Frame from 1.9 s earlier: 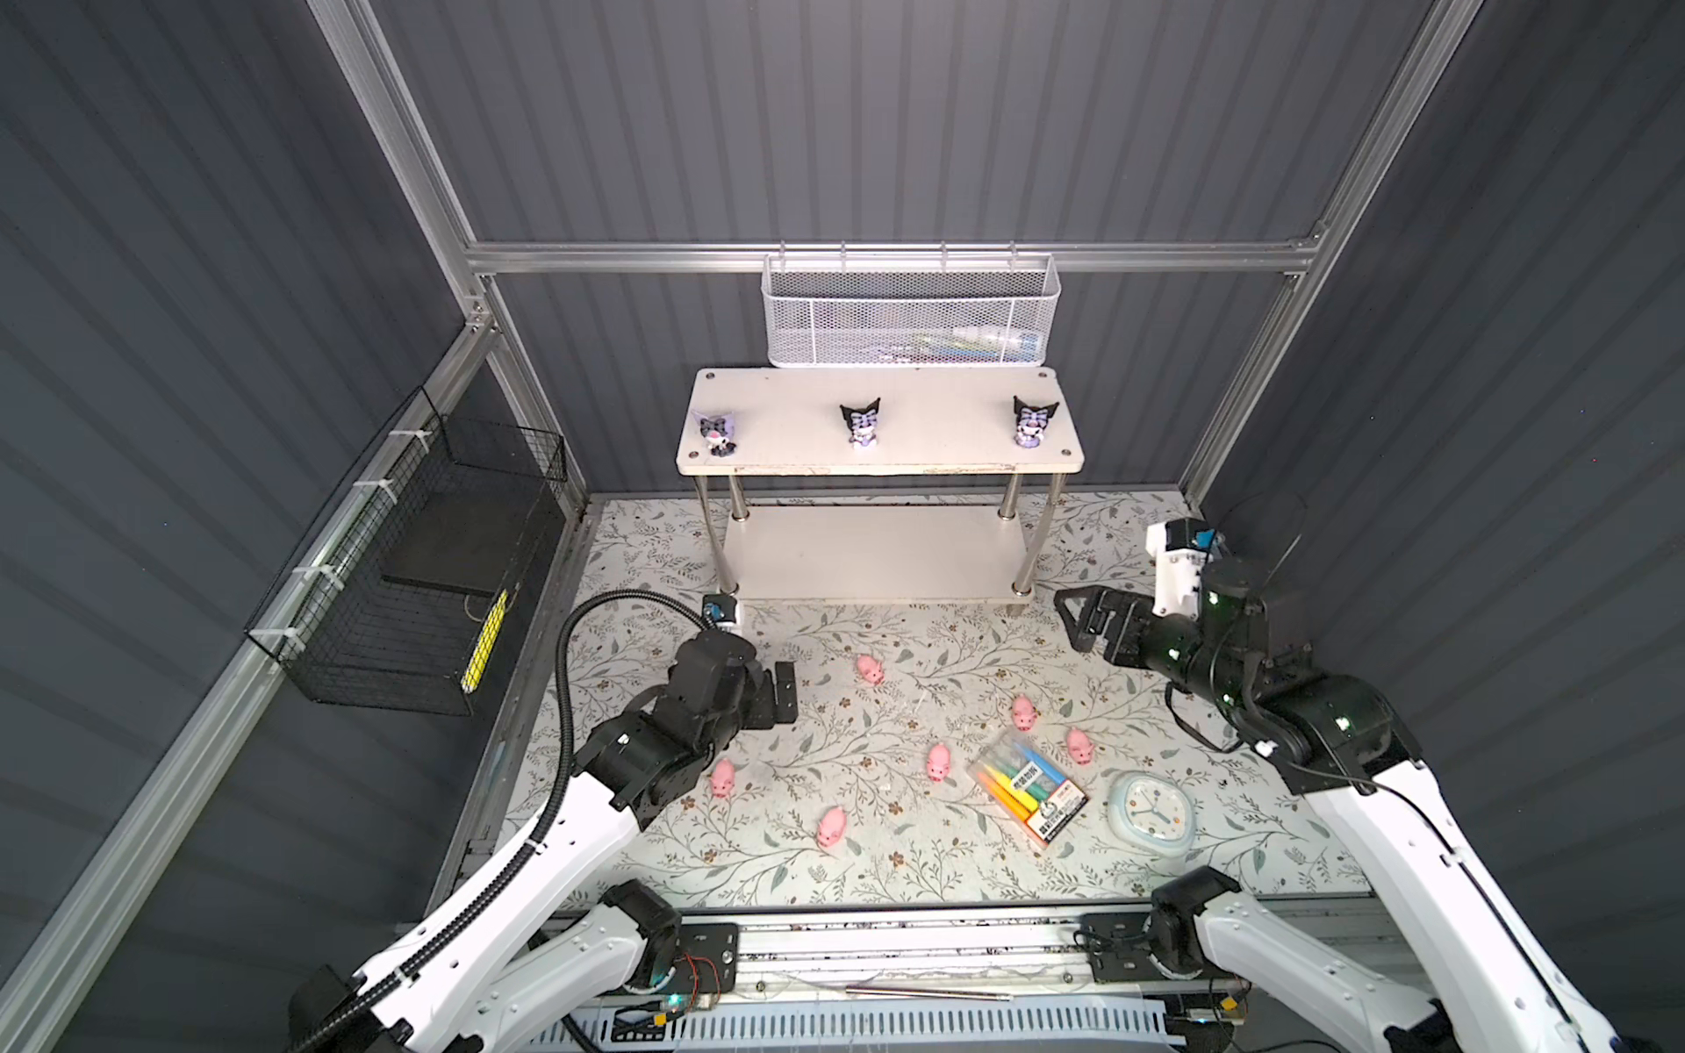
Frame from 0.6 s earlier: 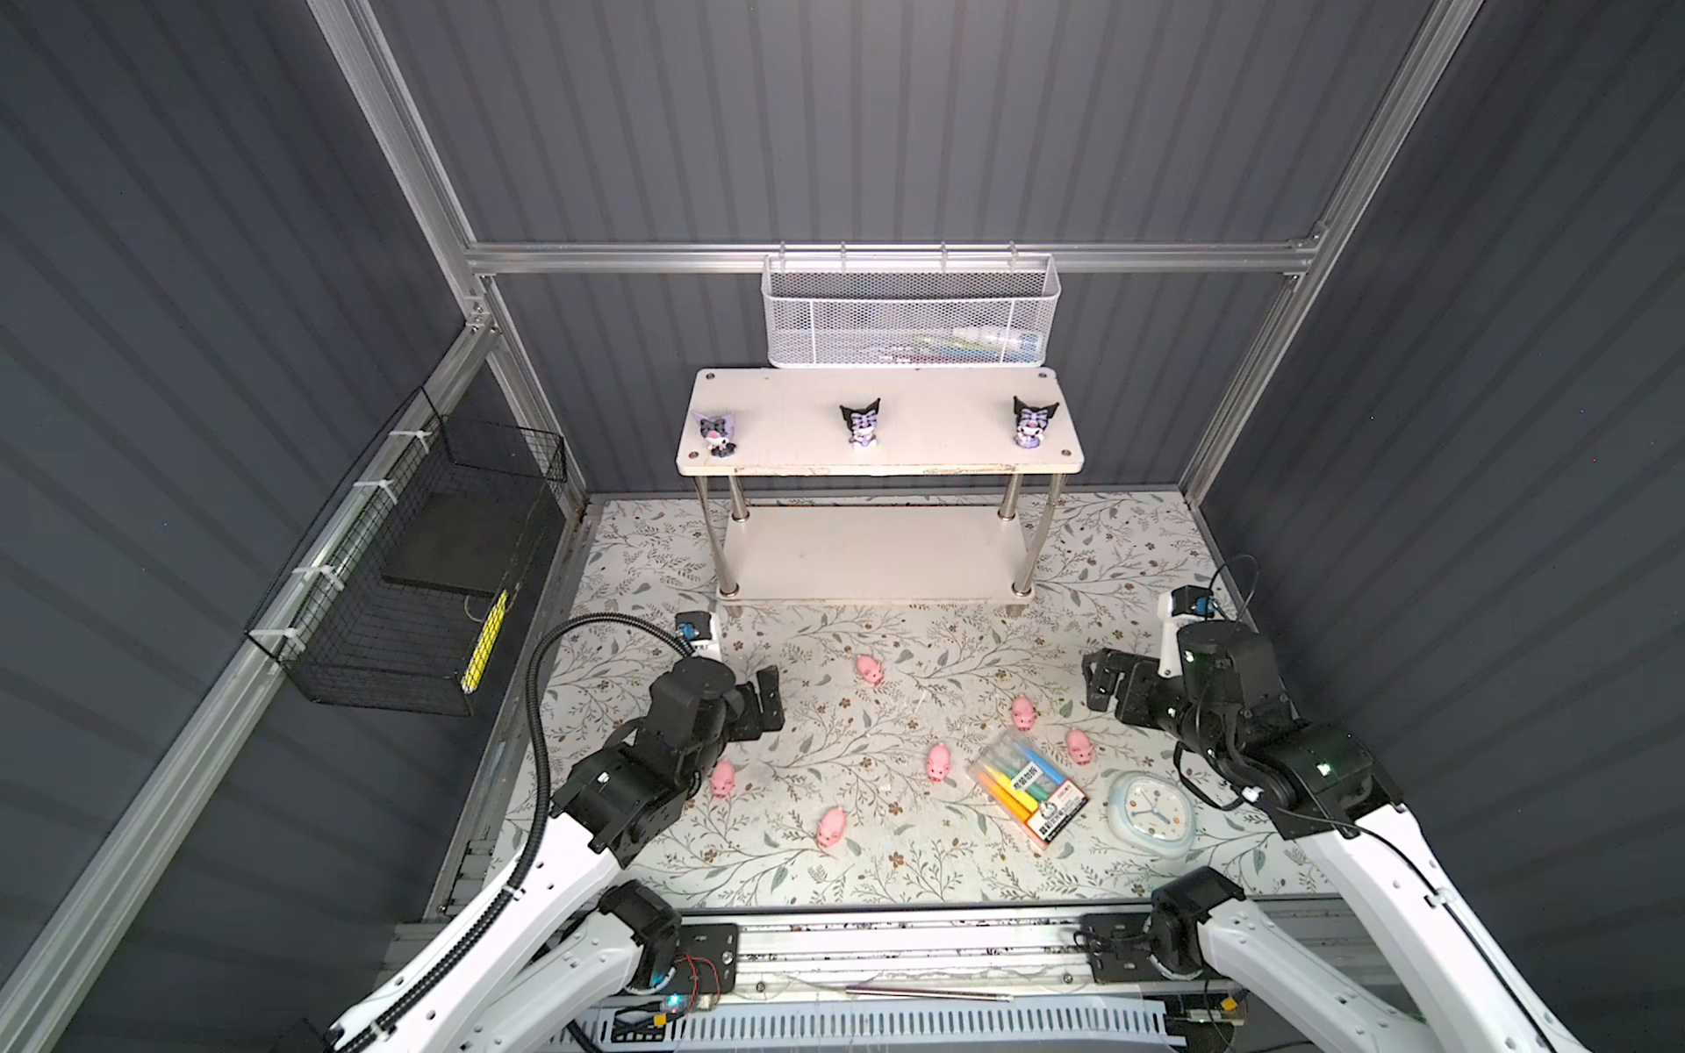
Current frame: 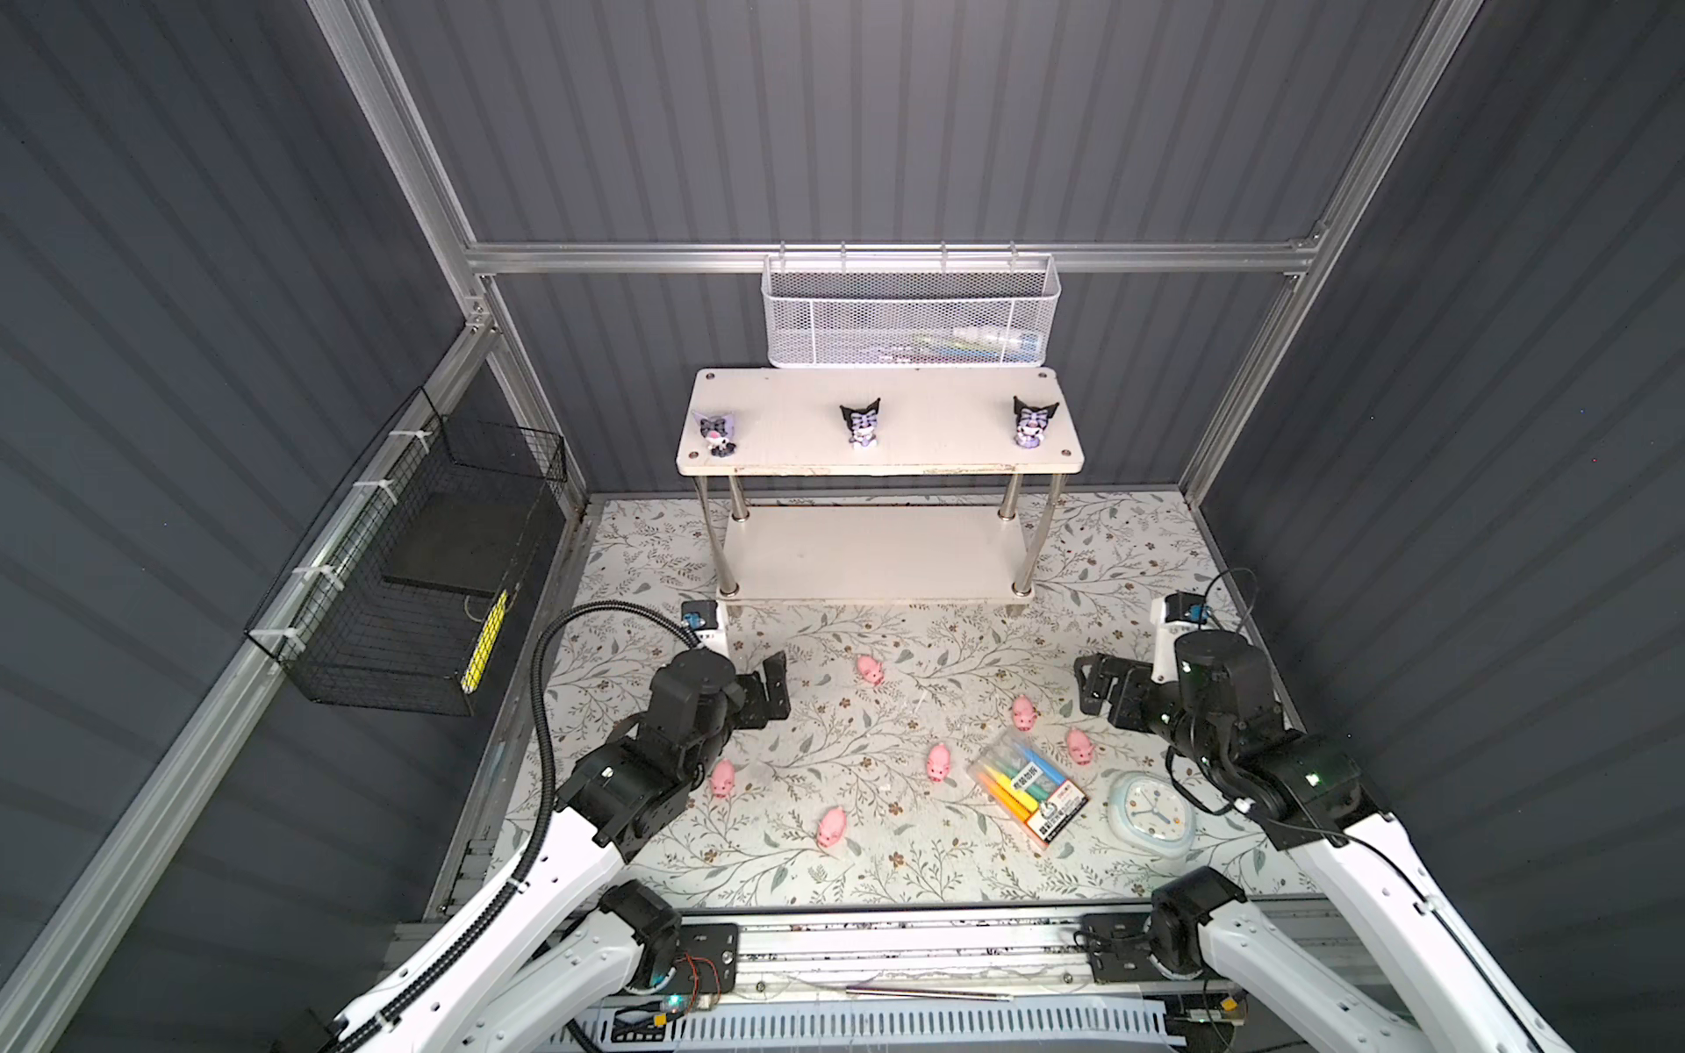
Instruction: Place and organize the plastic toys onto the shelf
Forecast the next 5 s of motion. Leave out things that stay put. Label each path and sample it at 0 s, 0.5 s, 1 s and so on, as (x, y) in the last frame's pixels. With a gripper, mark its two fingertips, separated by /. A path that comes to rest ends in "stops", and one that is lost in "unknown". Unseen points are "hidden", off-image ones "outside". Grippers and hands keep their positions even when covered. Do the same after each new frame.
robot's left gripper: (710, 660)/(783, 657) (703, 723)/(771, 709) (709, 748)/(775, 731) (725, 718)/(793, 712) (724, 706)/(792, 703) (712, 707)/(782, 702) stops
robot's right gripper: (1076, 663)/(1147, 676) (1020, 677)/(1079, 684) (953, 701)/(1006, 699) (908, 683)/(958, 675) (884, 688)/(929, 673) (869, 685)/(907, 669) (859, 682)/(890, 667) (857, 681)/(885, 667) stops

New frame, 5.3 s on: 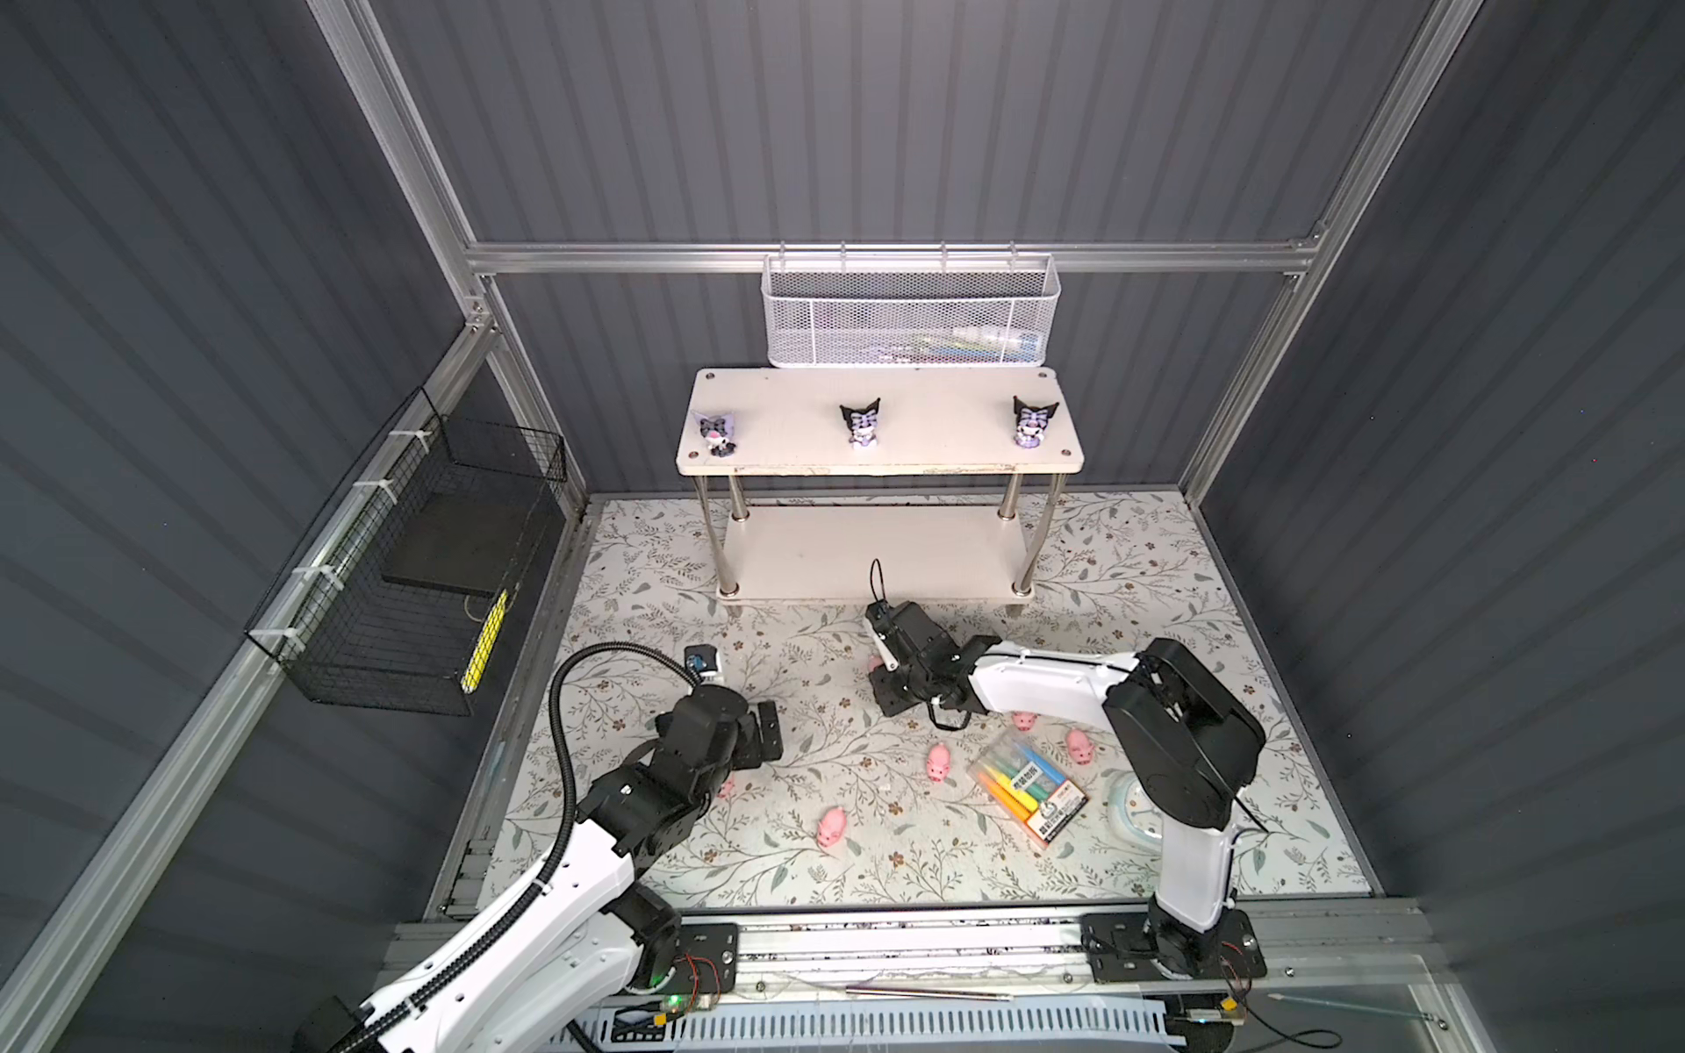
pink toy pig 1: hidden (895, 658) hidden hidden hidden hidden hidden hidden (990, 577) stops
robot's left gripper: (703, 713)/(773, 707) (715, 708)/(784, 703) (761, 680)/(827, 680) (784, 651)/(849, 656) (786, 648)/(851, 654) (786, 649)/(851, 654) (785, 647)/(851, 653) (777, 648)/(843, 653) (791, 709)/(855, 721) (825, 757)/(886, 775) (840, 742)/(904, 762)
robot's right gripper: (877, 686)/(889, 681) (892, 670)/(904, 664) (941, 629)/(953, 625) (968, 594)/(982, 592) (979, 592)/(992, 590) (983, 591)/(1000, 589) (976, 590)/(1004, 588) (985, 587)/(1018, 585) (984, 659)/(1020, 656) (1011, 727)/(1050, 730) (1012, 724)/(1047, 729)

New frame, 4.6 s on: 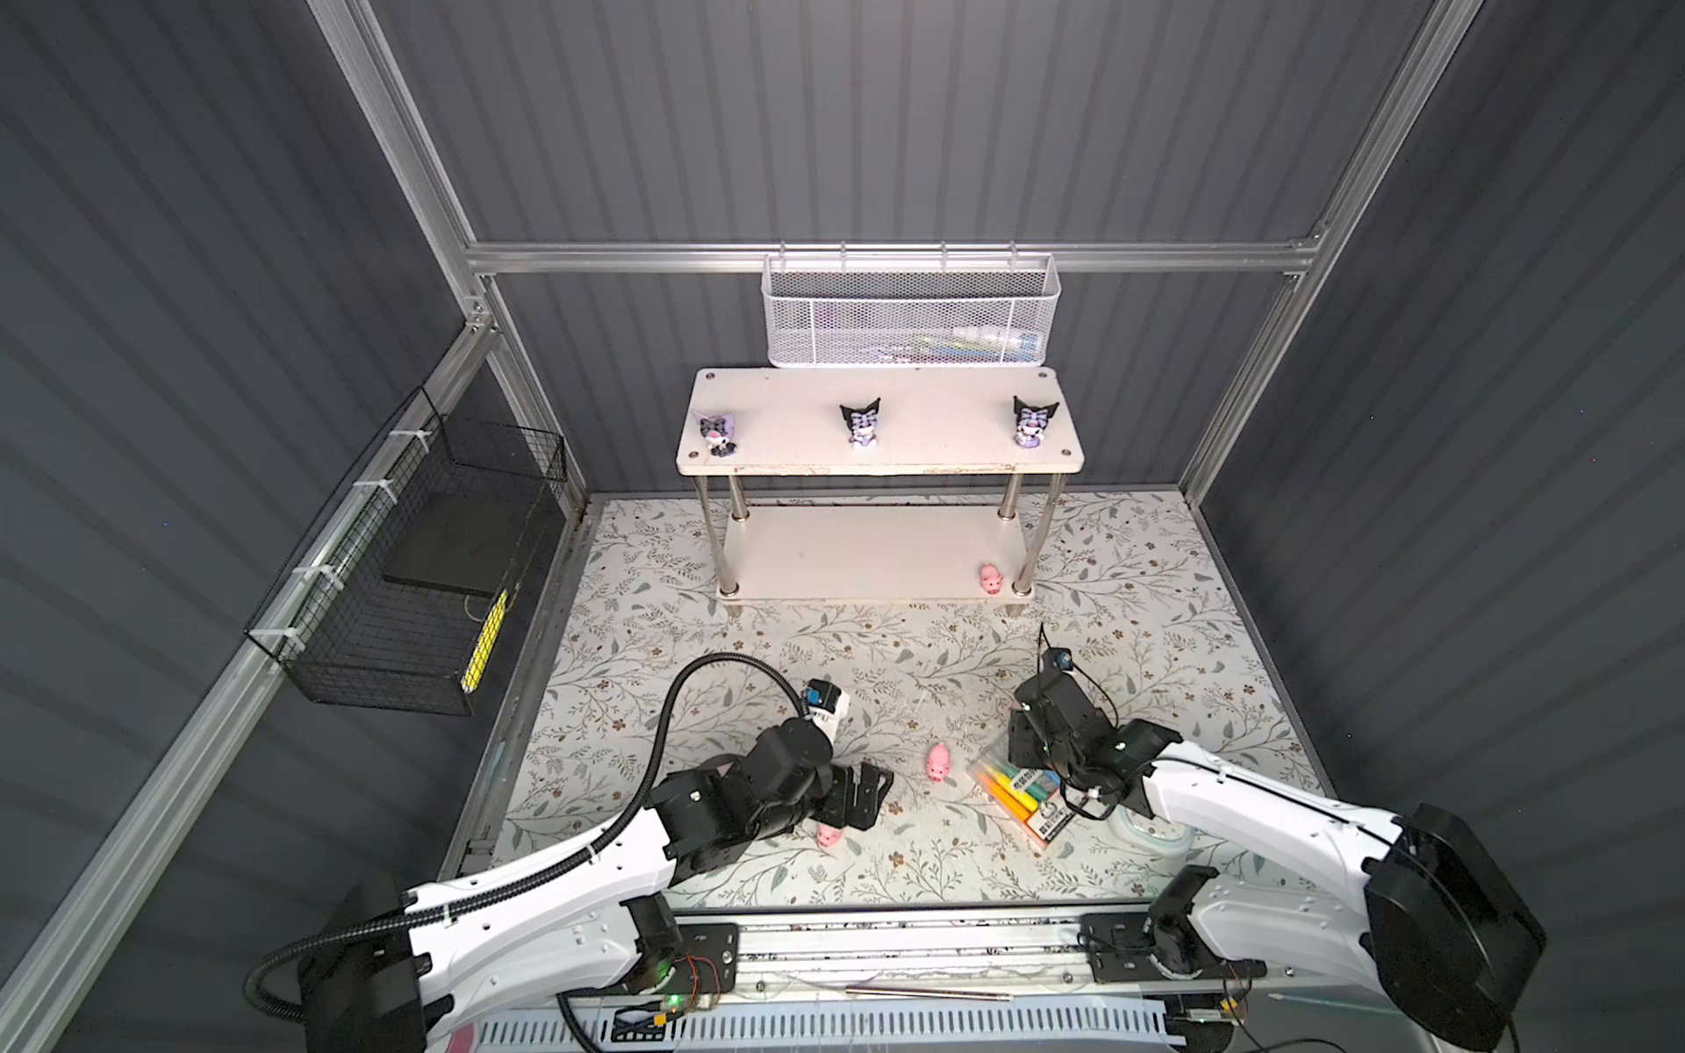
robot's left gripper: (828, 758)/(890, 777) (843, 737)/(907, 758) (843, 732)/(908, 755) (840, 728)/(904, 751) (823, 712)/(890, 735) (806, 674)/(872, 690) (807, 658)/(872, 675) (803, 658)/(869, 675) (793, 654)/(860, 670) (793, 701)/(856, 713) (857, 744)/(919, 771)
robot's right gripper: (1011, 728)/(1050, 731) (1010, 722)/(1043, 727) (1011, 717)/(1038, 721) (1014, 709)/(1029, 711) (996, 662)/(1010, 663) (954, 599)/(968, 599) (955, 580)/(969, 580) (946, 586)/(970, 586) (952, 582)/(986, 583) (1014, 679)/(1052, 685) (1055, 723)/(1099, 738)

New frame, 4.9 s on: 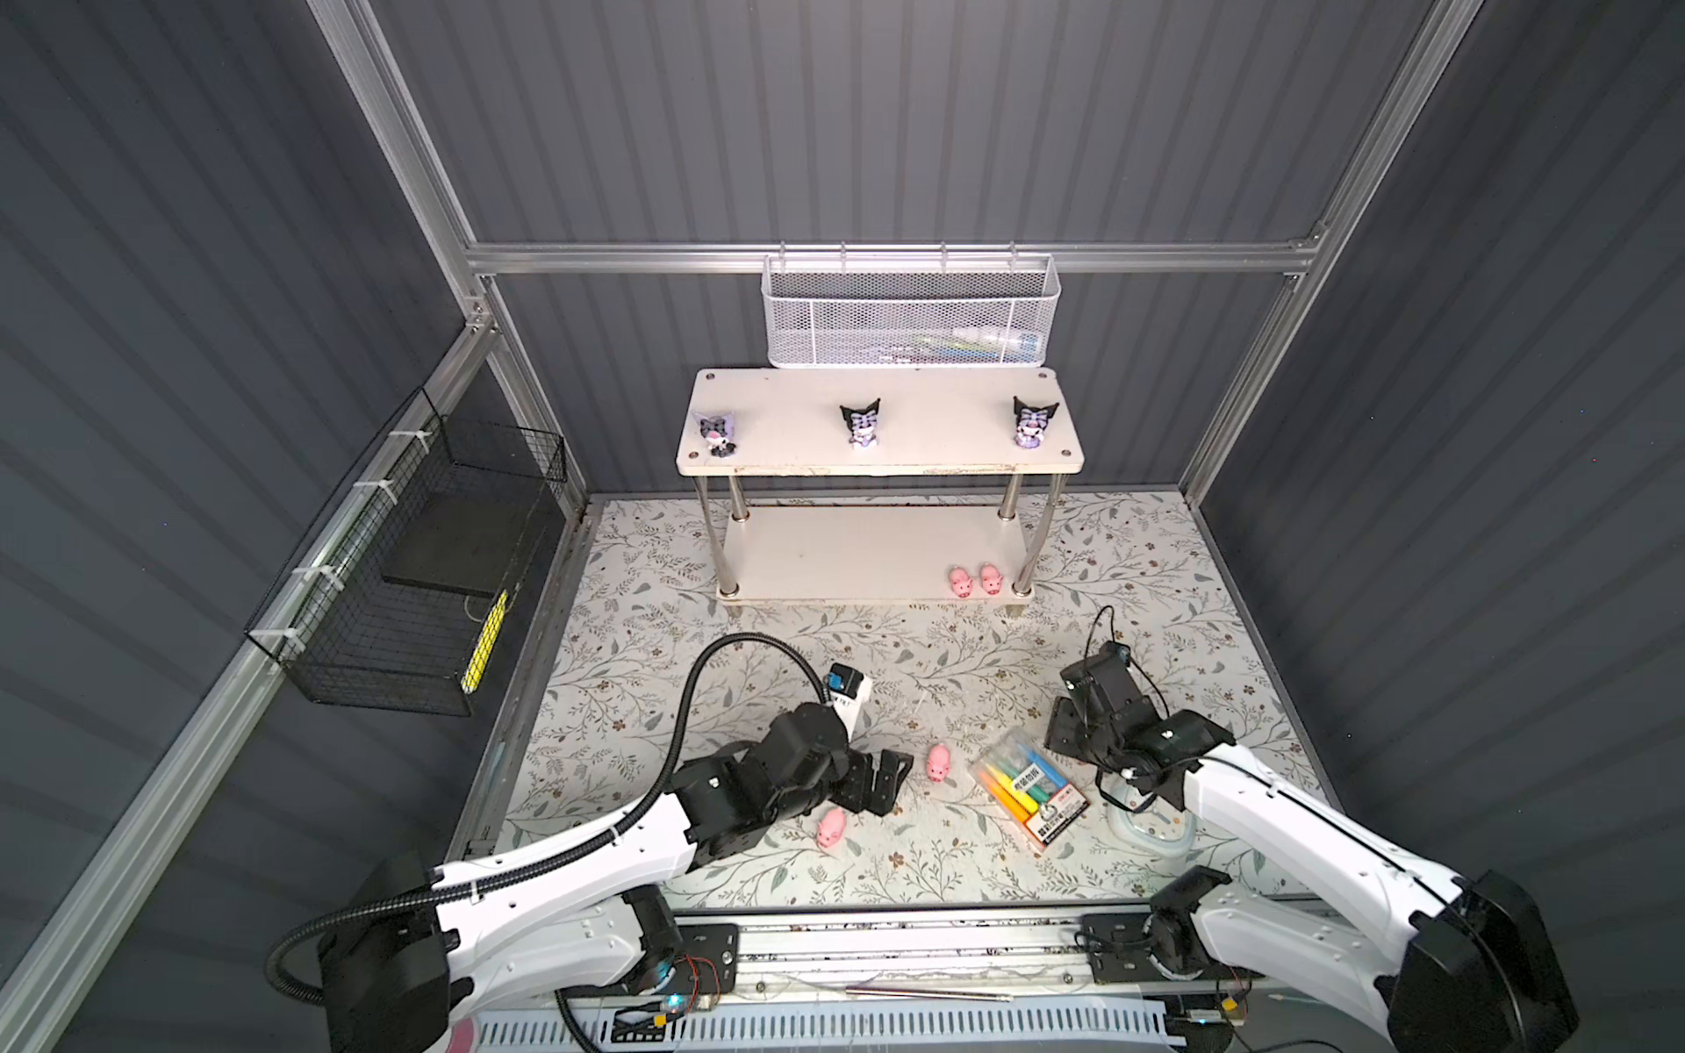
robot's left gripper: (850, 737)/(911, 762) (862, 743)/(924, 771) (855, 728)/(919, 758) (852, 725)/(915, 756) (846, 721)/(910, 752) (837, 716)/(901, 745) (796, 695)/(864, 714) (772, 691)/(841, 708) (766, 685)/(834, 700) stops
robot's right gripper: (1053, 720)/(1096, 733) (1061, 733)/(1105, 752) (1049, 742)/(1090, 758) (1046, 736)/(1078, 748) (1043, 733)/(1072, 743) (1041, 721)/(1059, 726) (980, 652)/(996, 655) (931, 598)/(945, 599) (916, 585)/(930, 586) (914, 586)/(939, 588) (916, 604)/(948, 605)

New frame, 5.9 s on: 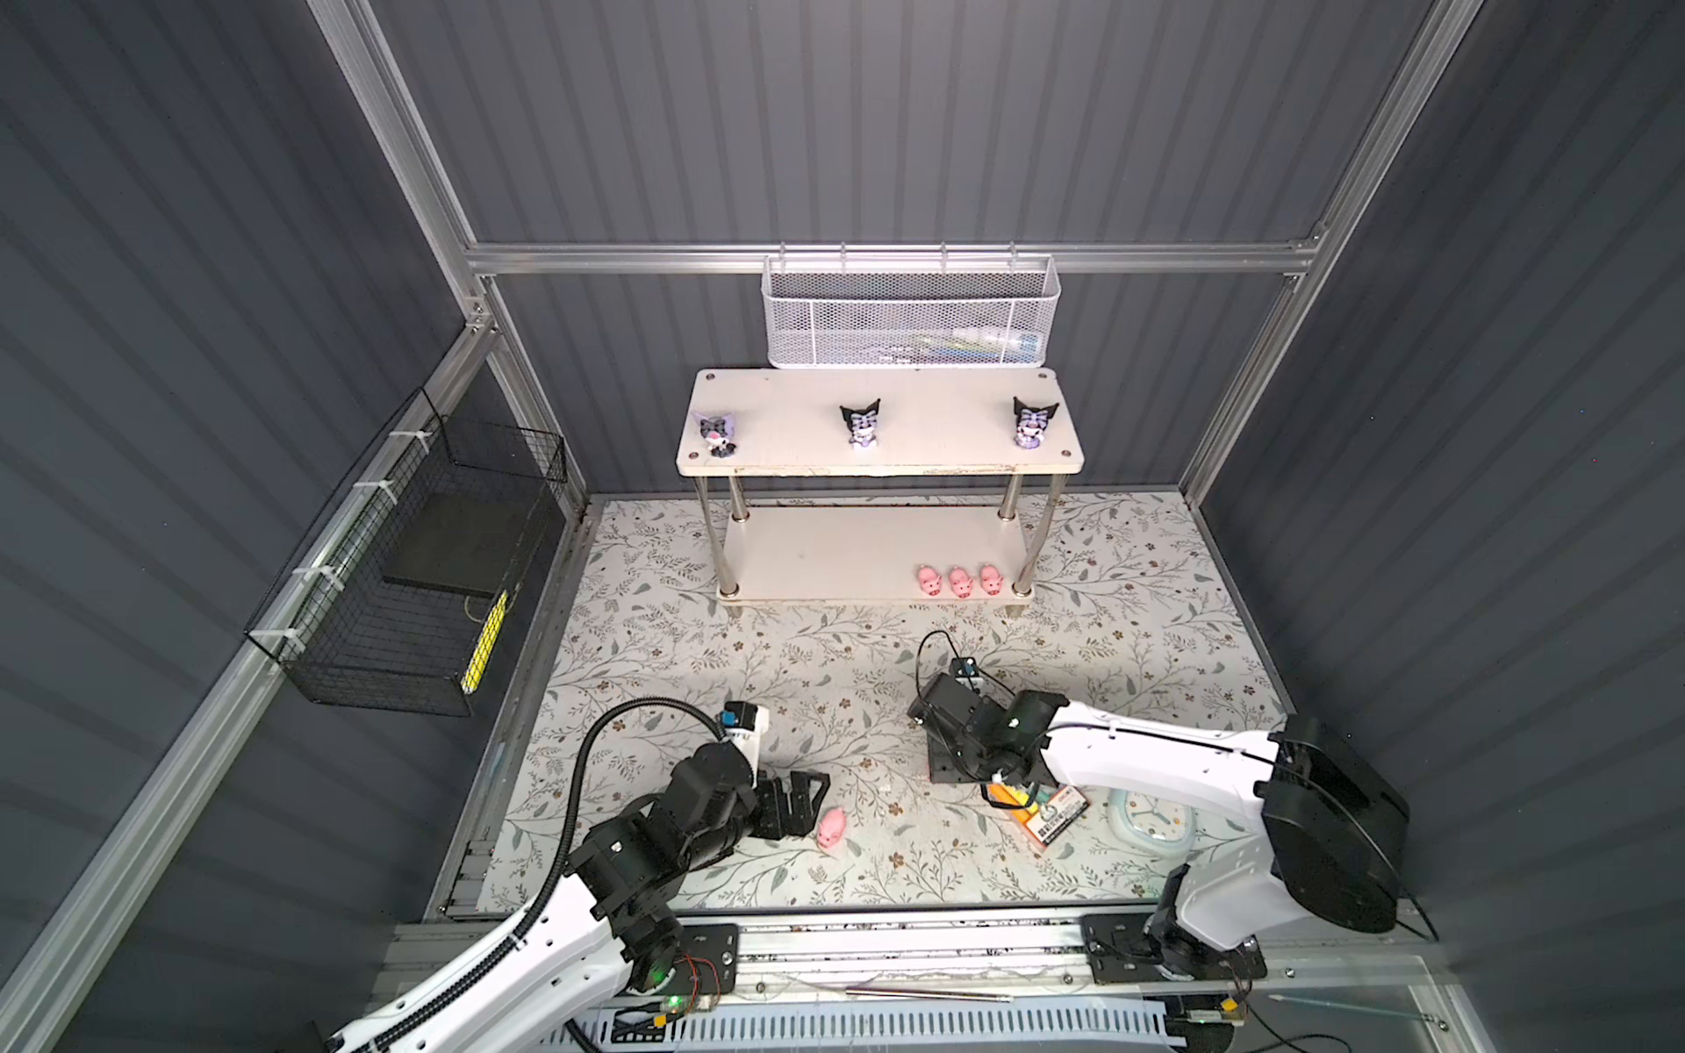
robot's left gripper: (768, 776)/(828, 781) (768, 779)/(828, 783) (767, 766)/(830, 770) (792, 693)/(859, 706) (795, 660)/(861, 676) (784, 654)/(851, 667) (780, 652)/(847, 665) (747, 694)/(816, 699) (725, 774)/(787, 765) (709, 786)/(772, 766) (700, 787)/(763, 764)
robot's right gripper: (934, 754)/(972, 753) (921, 765)/(953, 765) (904, 735)/(922, 733) (904, 621)/(921, 621) (890, 589)/(907, 587) (886, 586)/(908, 583) (882, 590)/(915, 586) (877, 633)/(916, 625) (874, 747)/(919, 734) (826, 809)/(872, 798) (799, 831)/(840, 819)

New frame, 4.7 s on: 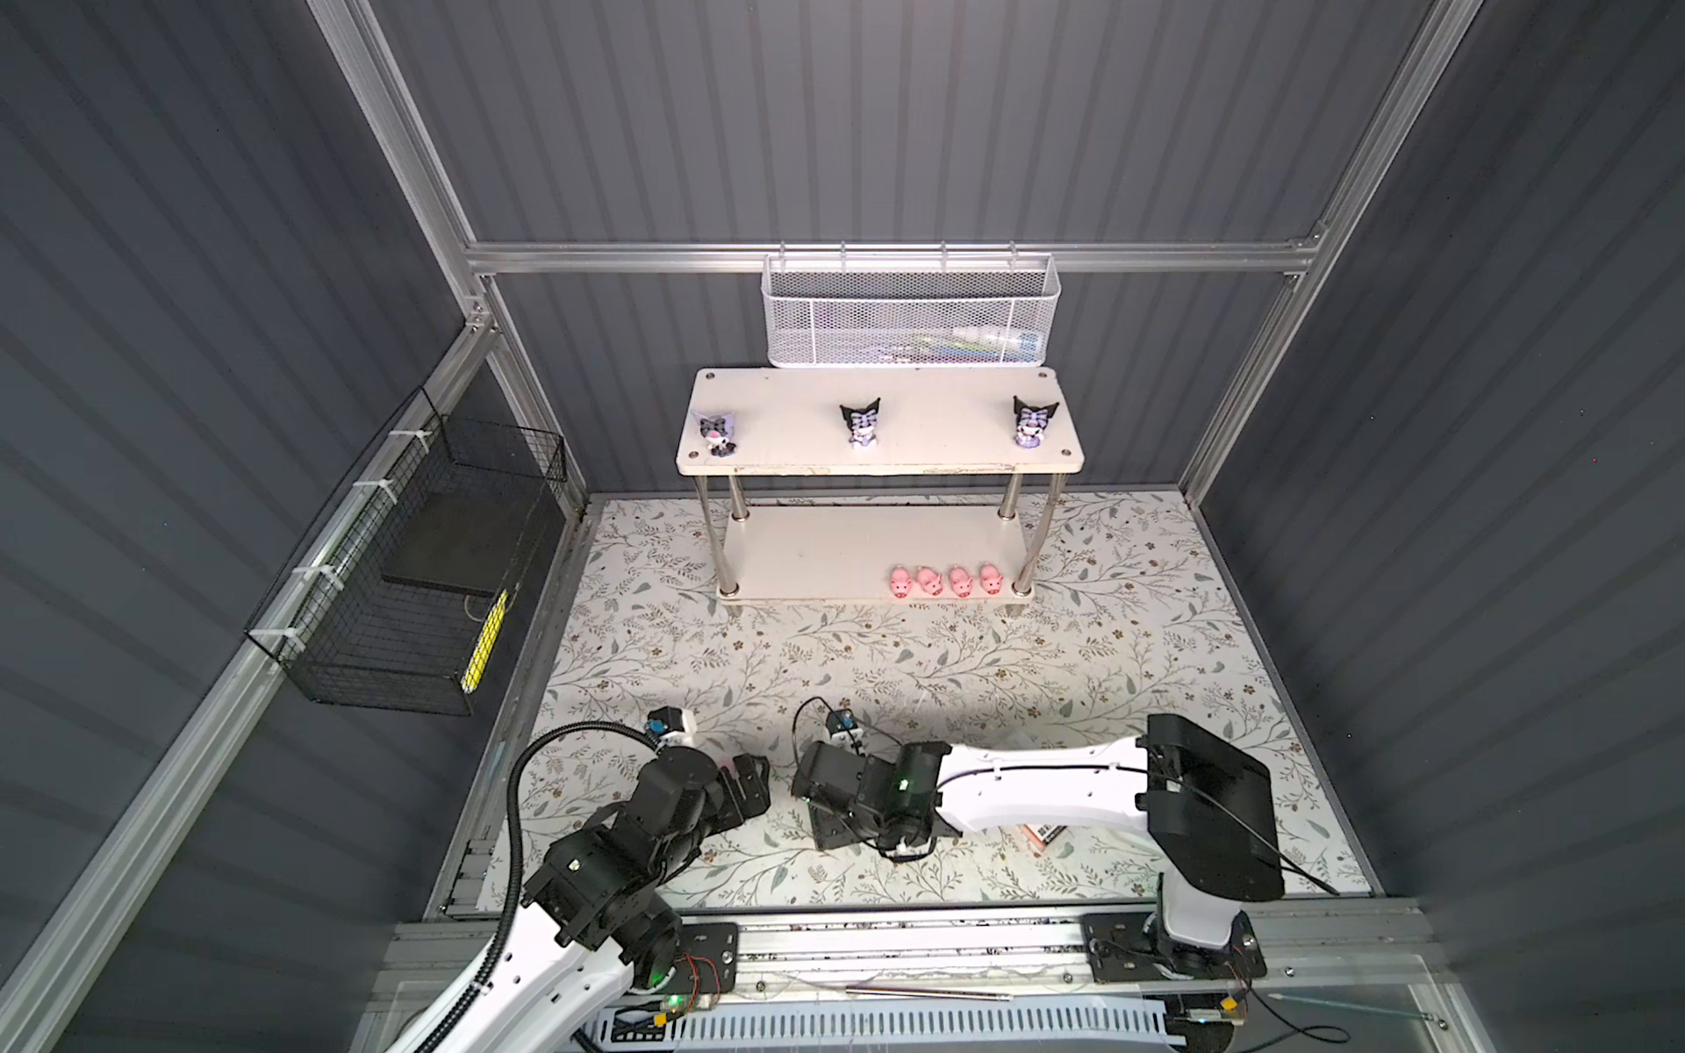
robot's left gripper: (703, 786)/(766, 764) (699, 786)/(762, 763) (697, 786)/(760, 762) (696, 786)/(760, 762) (691, 783)/(757, 760) (723, 695)/(794, 683) (722, 655)/(787, 641) stops
robot's right gripper: (813, 819)/(859, 807) (798, 840)/(837, 828) (810, 841)/(851, 829) (805, 836)/(838, 827) (822, 815)/(842, 810) (848, 676)/(868, 673) (849, 594)/(866, 592) stops

